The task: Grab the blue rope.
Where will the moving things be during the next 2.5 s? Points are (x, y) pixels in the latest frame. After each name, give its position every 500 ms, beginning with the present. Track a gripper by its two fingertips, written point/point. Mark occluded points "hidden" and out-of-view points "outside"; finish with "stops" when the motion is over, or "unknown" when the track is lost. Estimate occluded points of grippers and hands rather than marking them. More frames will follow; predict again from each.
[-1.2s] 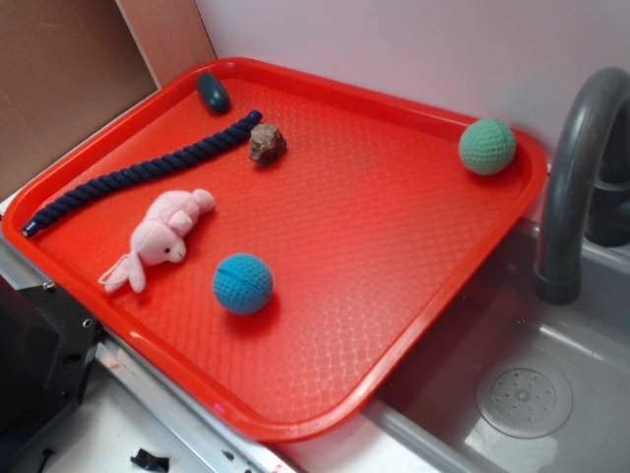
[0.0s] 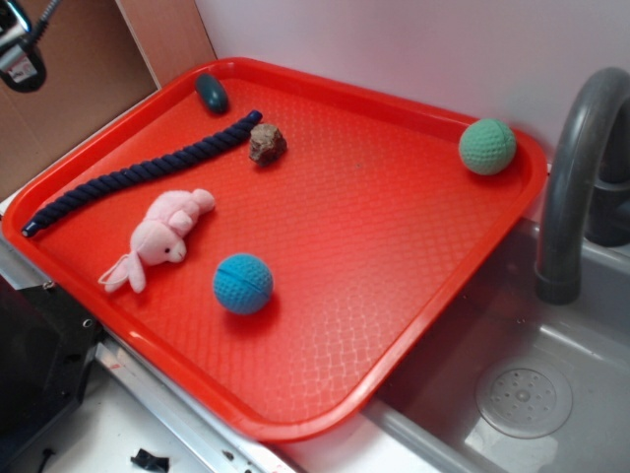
dark blue rope: (140, 173) (140, 173) (140, 173) (141, 174) (125, 137) (105, 90)
robot's right gripper: (34, 35)/(49, 70) (116, 63)/(116, 104) (167, 131)/(161, 169) (179, 159)/(178, 192) (180, 167)/(181, 184) (154, 93)/(164, 105)

